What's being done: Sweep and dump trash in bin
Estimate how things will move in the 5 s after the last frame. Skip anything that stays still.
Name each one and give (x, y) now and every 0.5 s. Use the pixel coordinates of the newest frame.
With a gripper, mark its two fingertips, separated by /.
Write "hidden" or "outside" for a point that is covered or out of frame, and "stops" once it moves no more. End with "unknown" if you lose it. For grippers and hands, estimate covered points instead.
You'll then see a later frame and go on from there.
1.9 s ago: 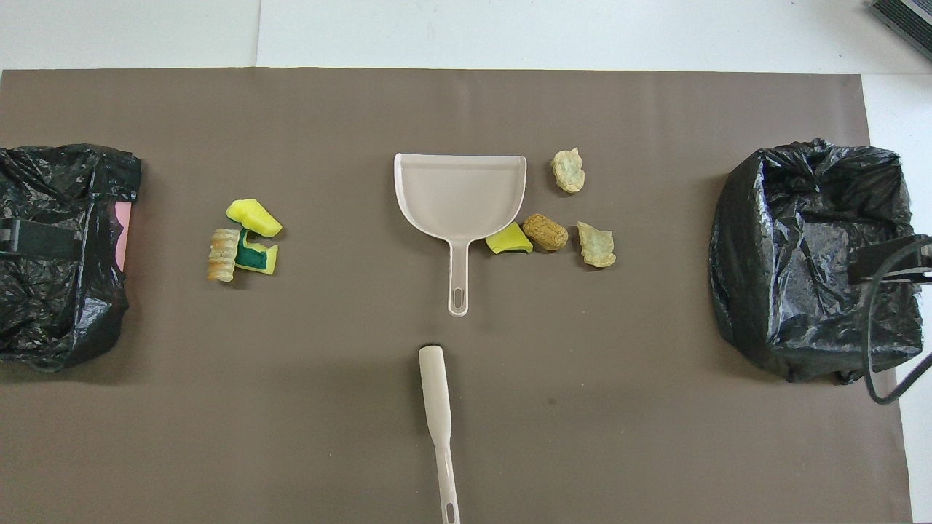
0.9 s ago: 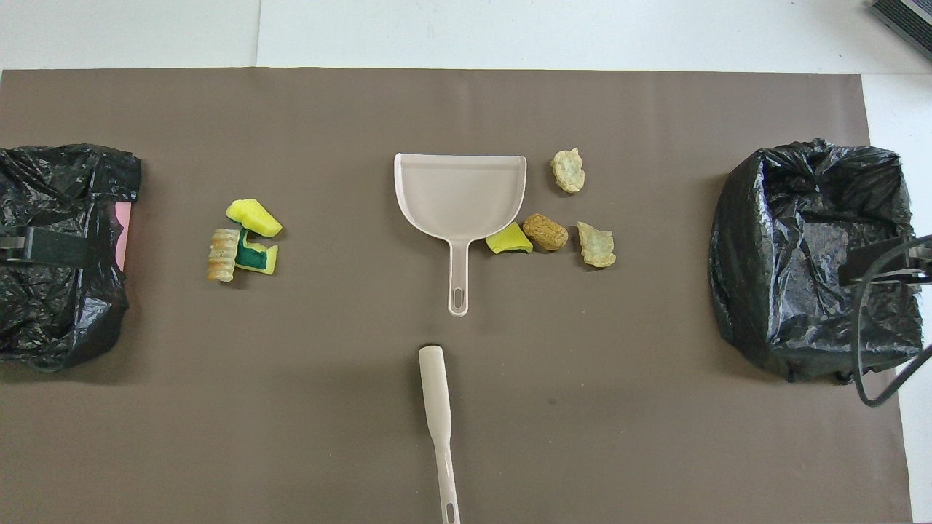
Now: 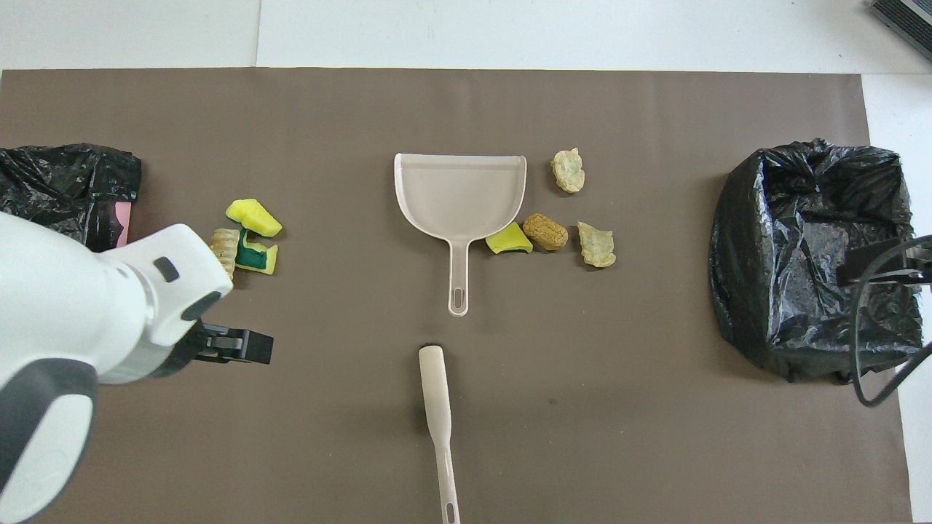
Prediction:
beige dustpan: (460, 204) (460, 204) (460, 204) (460, 204) (460, 204) (460, 204) (460, 204) (458, 201) (455, 188) (459, 189) (448, 226)
beige hand brush: (438, 425) (438, 425) (438, 425) (438, 425) (438, 425) (438, 425) (438, 425) (432, 428) (392, 438) (317, 421) (218, 354)
robot's left gripper: (265, 354)/(188, 347) (373, 404)/(303, 401) (461, 450)/(402, 452) (491, 484)/(436, 484) (489, 483)/(434, 484) (480, 479)/(431, 481) (458, 475)/(443, 476) (440, 486)/(424, 485) (403, 504)/(386, 502) (327, 485)/(308, 485) (234, 408)/(215, 411)
robot's right gripper: (931, 281)/(844, 276) (889, 274)/(804, 273) (803, 235)/(727, 241) (678, 215)/(611, 221) (567, 226)/(506, 227) (497, 251)/(441, 254) (484, 271)/(438, 275) (470, 279)/(452, 280) (471, 261)/(452, 262) (523, 257)/(506, 266) (535, 258)/(526, 274)

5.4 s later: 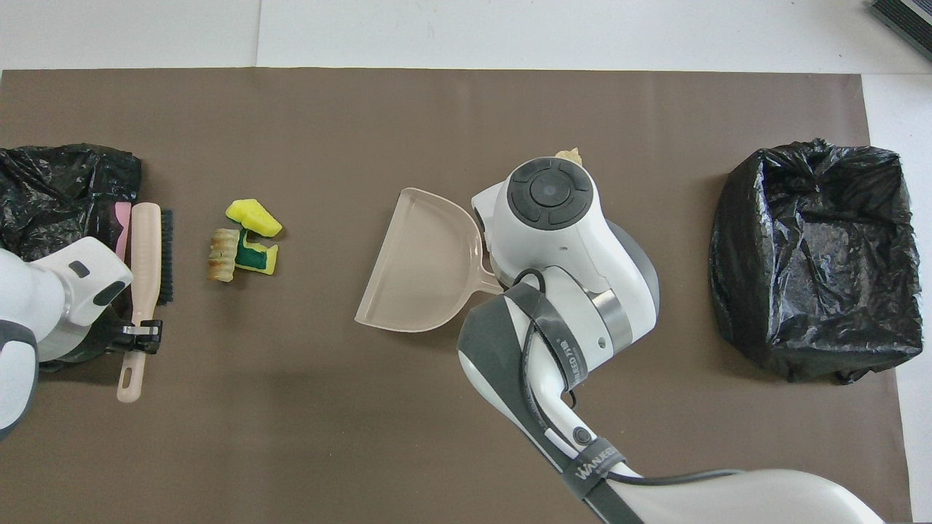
beige dustpan: (430, 265) (425, 301) (422, 301) (418, 299) (418, 298) (429, 282) (456, 259) (527, 245) (624, 246) (740, 258) (839, 269)
beige hand brush: (143, 291) (151, 271) (212, 261) (288, 276) (352, 313) (351, 322) (334, 349) (357, 397) (396, 421) (407, 421) (410, 420)
yellow sponge chunk: (253, 217) (254, 217) (265, 215) (335, 228) (401, 255) (427, 247) (454, 226) (518, 208) (607, 207) (717, 217) (817, 227)
green and yellow sponge piece: (256, 255) (257, 255) (275, 255) (346, 268) (417, 289) (447, 279) (477, 260) (545, 243) (639, 240) (752, 246) (856, 252)
striped bread piece: (223, 255) (224, 255) (243, 253) (318, 267) (386, 300) (413, 294) (441, 275) (508, 261) (605, 262) (722, 273) (825, 281)
robot's left gripper: (152, 344)/(133, 346) (154, 320)/(137, 320) (213, 307)/(197, 305) (287, 320)/(272, 318) (357, 362)/(342, 360) (365, 375)/(349, 373) (310, 384)/(292, 382) (347, 457)/(329, 456) (404, 474)/(388, 473) (420, 467)/(404, 467) (427, 464)/(399, 466)
robot's right gripper: (520, 282)/(514, 300) (512, 304)/(509, 323) (510, 298)/(508, 317) (506, 296)/(504, 314) (506, 295)/(504, 314) (511, 288)/(509, 306) (540, 265)/(537, 283) (624, 238)/(623, 258) (729, 221)/(733, 243) (847, 219)/(855, 240) outside

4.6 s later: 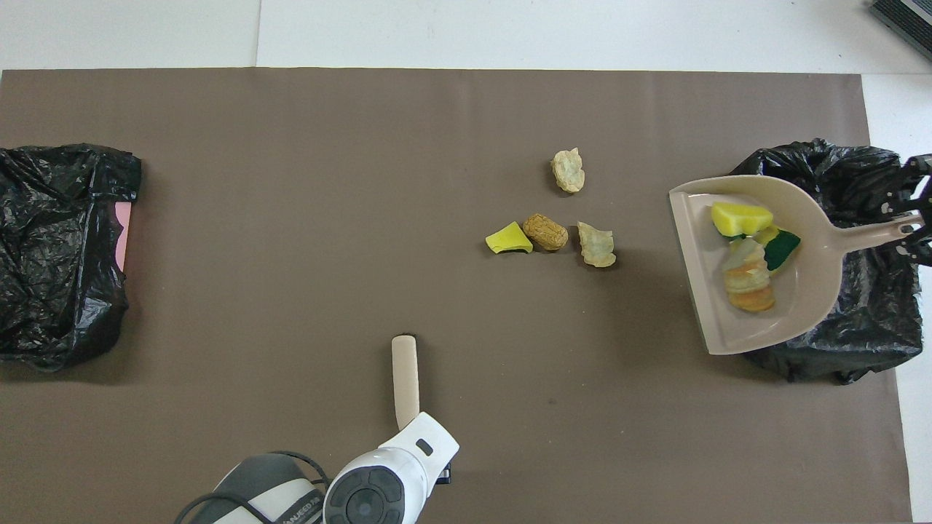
beige dustpan: (766, 261) (858, 271) (897, 249) (890, 245) (891, 249) (921, 265) (928, 258) (893, 243) (818, 227) (718, 216) (621, 208)
yellow sponge chunk: (741, 220) (837, 229) (870, 211) (847, 212) (832, 223) (820, 245) (818, 249) (818, 249) hidden (818, 249) hidden
green and yellow sponge piece: (776, 247) (877, 253) (903, 240) (879, 239) (868, 244) (823, 280) (813, 285) (813, 285) hidden (813, 285) hidden
striped bread piece: (747, 275) (846, 283) (863, 267) (832, 266) (785, 275) (782, 275) (782, 275) (782, 275) hidden (782, 275) hidden
robot's left gripper: (420, 466)/(404, 467) (432, 462)/(394, 464) (395, 380)/(336, 393) (289, 326)/(227, 337) (187, 301)/(118, 308) (98, 262)/(14, 269) (74, 241)/outside (76, 241)/outside (83, 235)/outside (65, 242)/outside (53, 242)/outside
robot's right gripper: (875, 222)/(883, 243) outside outside outside outside outside outside outside outside (846, 229)/(841, 252) (712, 256)/(699, 273)

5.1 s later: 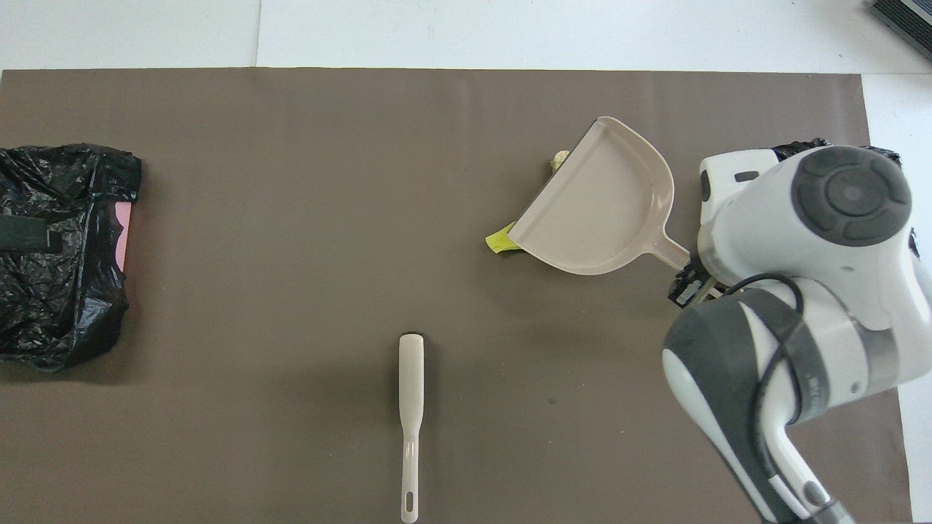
beige dustpan: (607, 207) (514, 213) (443, 217) (435, 204) stops
beige hand brush: (411, 419) (411, 419) (411, 419) (411, 419) (411, 419) (411, 419) (411, 419) (411, 419) (421, 422) (458, 419) (555, 369)
robot's left gripper: (53, 242)/outside (47, 245)/outside (42, 246)/outside (41, 246)/outside (42, 247)/outside (44, 248)/outside (46, 250)/outside (55, 253)/outside (55, 253)/outside (93, 216)/(9, 217) (265, 202)/(198, 198)
robot's right gripper: (693, 260)/(679, 277) (563, 292)/(544, 300) (456, 301)/(437, 302) (441, 282)/(423, 282) (461, 293)/(408, 292) (436, 370)/(379, 370) (429, 453)/(372, 448) (442, 470)/(390, 465) (424, 469)/(408, 468) (453, 475)/(436, 472) (560, 422)/(542, 419)

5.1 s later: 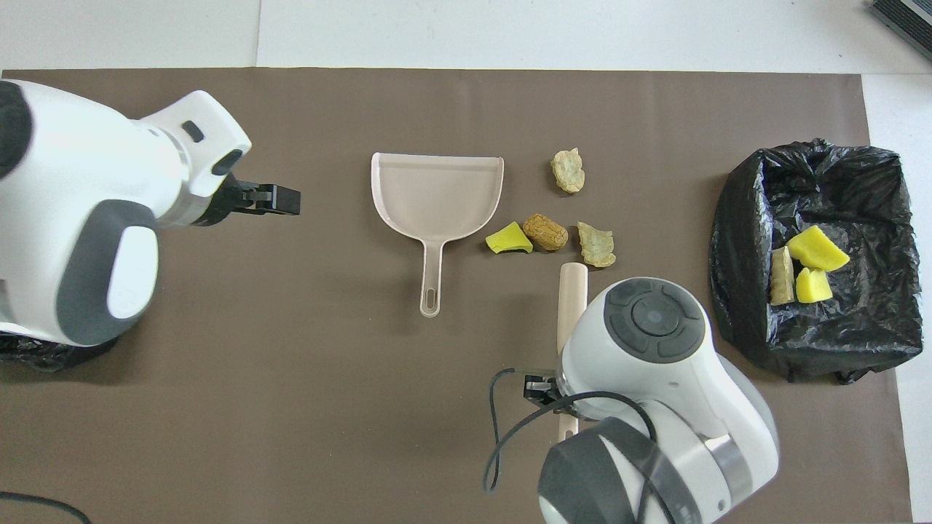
beige dustpan: (437, 204) (437, 204) (437, 204) (437, 204) (437, 204) (429, 203) (398, 206) (373, 231) (367, 237) (369, 241) (382, 259)
beige hand brush: (571, 360) (631, 306) (649, 280) (645, 255) (623, 238) (597, 246) (599, 243) (625, 206) (609, 199) (555, 228) (500, 265)
small yellow sponge wedge: (508, 239) (508, 239) (508, 239) (508, 239) (507, 239) (500, 238) (494, 236) (494, 236) (494, 236) (482, 247) (458, 276)
brown nugget: (545, 231) (545, 231) (545, 231) (545, 231) (542, 232) (535, 236) (533, 239) (533, 239) (533, 239) (522, 252) (498, 289)
pale rounded food scrap: (568, 170) (568, 170) (568, 170) (568, 170) (562, 170) (546, 169) (546, 169) (546, 169) (533, 177) (491, 206) (432, 250)
pale angular food scrap: (596, 245) (596, 245) (596, 245) (596, 245) (591, 248) (577, 259) (569, 265) (569, 265) (569, 265) (569, 265) hidden
robot's left gripper: (291, 205)/(227, 202) (426, 251)/(371, 248) (445, 267)/(391, 264) (449, 272)/(396, 268) (443, 280)/(413, 277) (423, 280)/(406, 276) (351, 278)/(335, 269) (310, 296)/(297, 283) (300, 294)/(289, 280) (291, 289)/(282, 273) (301, 303)/(294, 286)
robot's right gripper: (575, 411)/(556, 408) (644, 348)/(627, 349) (667, 319)/(651, 321) (667, 285)/(652, 290) (647, 269)/(633, 275) (623, 275)/(612, 284) (626, 269)/(615, 279) (661, 228)/(649, 238) (646, 214)/(634, 224) (592, 247)/(582, 258) (544, 286)/(534, 297)

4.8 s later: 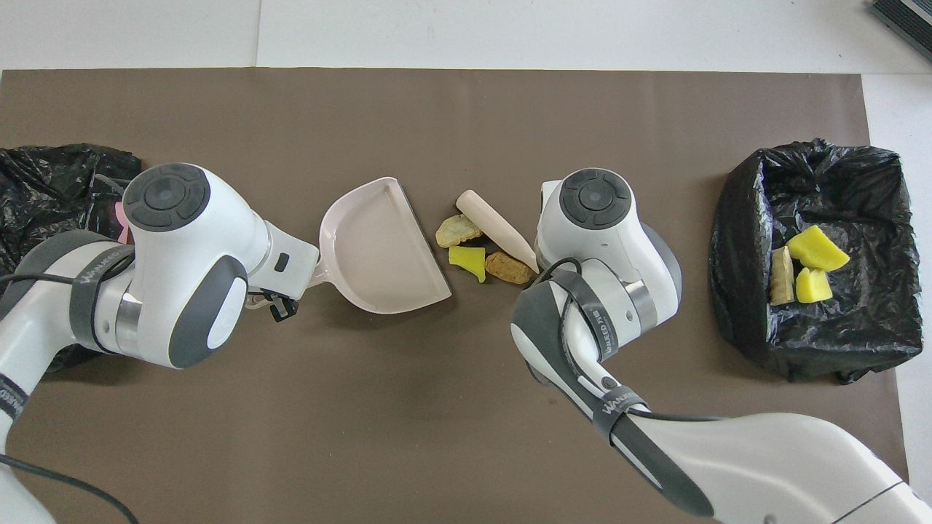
beige dustpan: (374, 250) (390, 268) stops
beige hand brush: (521, 250) (481, 279) (512, 268) (579, 259) (642, 274) (618, 298) (573, 314) (541, 341) (521, 357) (498, 352) (461, 326)
small yellow sponge wedge: (467, 262) (448, 291) (440, 306) (435, 313) (435, 314) (432, 320) (431, 322) (431, 322) (431, 322) (430, 322) (413, 318)
brown nugget: (508, 268) (488, 310) (493, 324) (495, 332) (495, 332) (495, 332) (495, 332) (495, 332) (493, 331) (481, 322) (445, 304)
pale rounded food scrap: (459, 230) (406, 271) (398, 291) (395, 301) (395, 302) (392, 305) (392, 306) (392, 306) (392, 306) (392, 306) (383, 298)
pale angular food scrap: hidden hidden (569, 265) (569, 265) (569, 265) (569, 265) (543, 266) (524, 270) (521, 272) (514, 261) (500, 239)
robot's left gripper: (292, 296)/(285, 279) (308, 310)/(301, 293) stops
robot's right gripper: (556, 273)/(546, 283) (511, 308)/(500, 318) (501, 316)/(488, 326) (622, 282)/(607, 289) (667, 315)/(652, 317) (631, 338)/(616, 338) (575, 360)/(559, 359) (546, 386)/(531, 383) (515, 414)/(501, 408) (488, 396)/(474, 388) (452, 371)/(437, 366)

